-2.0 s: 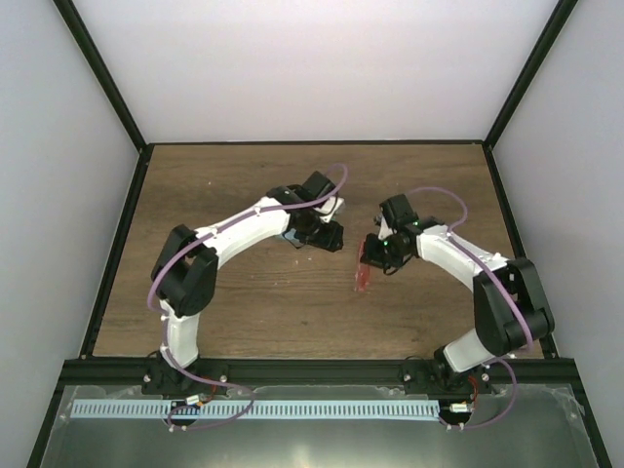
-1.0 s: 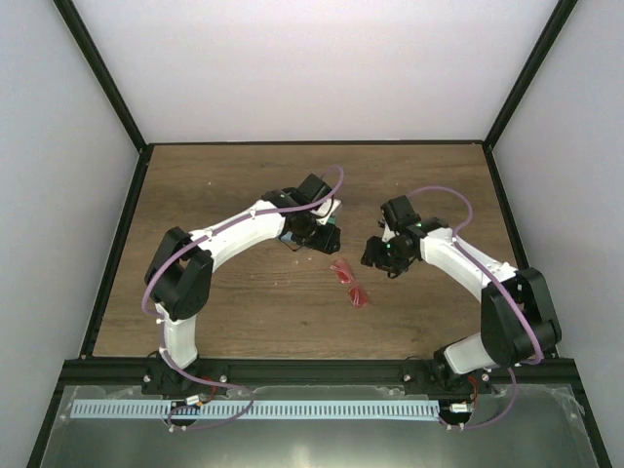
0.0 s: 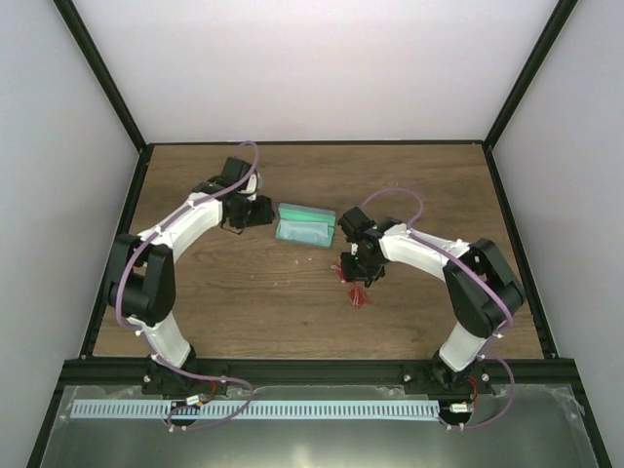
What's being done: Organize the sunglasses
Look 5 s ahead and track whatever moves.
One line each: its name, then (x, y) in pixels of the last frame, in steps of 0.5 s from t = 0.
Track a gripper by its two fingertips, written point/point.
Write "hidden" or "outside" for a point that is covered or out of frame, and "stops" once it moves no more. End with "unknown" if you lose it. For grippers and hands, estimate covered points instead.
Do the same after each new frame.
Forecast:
red sunglasses: (350, 284) (352, 279) (354, 273) (359, 263) (362, 258) (360, 260) (362, 259) (363, 259) (357, 258) (347, 250) (344, 257)
teal glasses case: (305, 225) (312, 228) (321, 231) (324, 231) (326, 231) (326, 231) (326, 231) (334, 253) (339, 254) stops
robot's left gripper: (257, 219)/(275, 216) (261, 208)/(277, 205) (282, 205)/(299, 203) (289, 231)/(306, 230) (298, 261)/(314, 264) (273, 175)/(291, 174) (300, 199)/(317, 197) (305, 243)/(323, 245) (305, 253)/(324, 255) (300, 253)/(319, 256) (300, 253)/(318, 257)
robot's right gripper: (347, 279)/(358, 278) (355, 286)/(360, 285) (350, 274)/(354, 274) (358, 260)/(363, 260) (359, 257)/(363, 257) (358, 258)/(362, 259) (361, 258)/(365, 259) (364, 256)/(368, 258) (357, 260)/(361, 262) (344, 252)/(347, 254) (338, 257)/(349, 261)

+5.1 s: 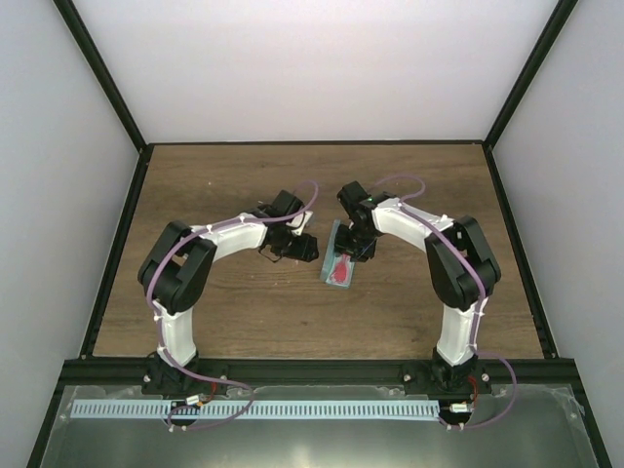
red sunglasses: (343, 259) (341, 258) (338, 256) (335, 254) (334, 253) (331, 253) (330, 252) (327, 251) hidden hidden hidden
teal glasses case: (339, 254) (337, 253) (335, 251) (333, 250) (333, 249) (329, 248) stops
robot's left gripper: (299, 253)/(317, 256) (297, 247)/(316, 250) (318, 239)/(337, 244) (325, 240)/(343, 245) (332, 237)/(350, 240) (318, 233)/(336, 235) (299, 211)/(302, 210) (312, 231)/(318, 231) (320, 235)/(325, 236) (327, 248)/(335, 248) (311, 223)/(342, 228)
robot's right gripper: (337, 255)/(350, 259) (362, 265)/(363, 265) (349, 264)/(349, 264) (346, 263)/(346, 263) (345, 263)/(345, 263) (344, 263)/(344, 263) (344, 262)/(344, 262) (340, 258)/(340, 258) (339, 258)/(339, 258) (338, 257)/(338, 258) (354, 248)/(365, 252)

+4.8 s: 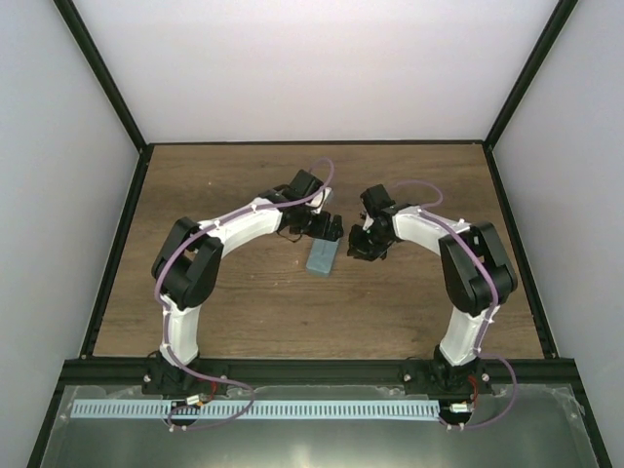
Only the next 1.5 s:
teal glasses case: (325, 249) (326, 251) (306, 260) (293, 264)
robot's left gripper: (312, 229)/(342, 234) (318, 239)/(348, 249) (295, 254)/(317, 261) (278, 228)/(313, 235)
robot's right gripper: (349, 254)/(354, 256) (367, 243)/(383, 249) (365, 256)/(390, 265) (362, 220)/(394, 230)

